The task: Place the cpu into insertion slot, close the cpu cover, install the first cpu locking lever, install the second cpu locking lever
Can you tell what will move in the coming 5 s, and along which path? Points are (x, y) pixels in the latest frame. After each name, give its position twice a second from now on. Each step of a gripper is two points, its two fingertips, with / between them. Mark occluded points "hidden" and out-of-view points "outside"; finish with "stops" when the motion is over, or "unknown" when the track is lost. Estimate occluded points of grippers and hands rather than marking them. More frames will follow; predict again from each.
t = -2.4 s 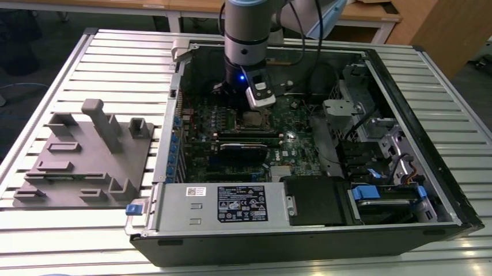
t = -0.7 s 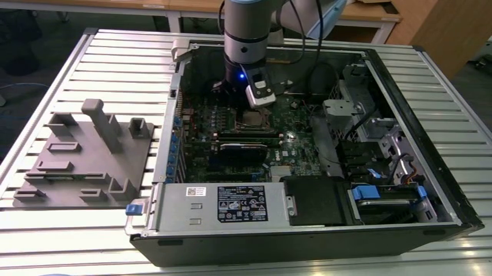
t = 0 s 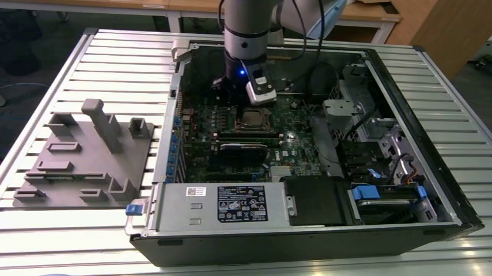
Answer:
gripper: (240, 117)/(240, 117) (240, 117)/(240, 117) (240, 117)/(240, 117) (244, 117)/(243, 117) (247, 117)/(247, 117) (250, 117)/(249, 117) stops

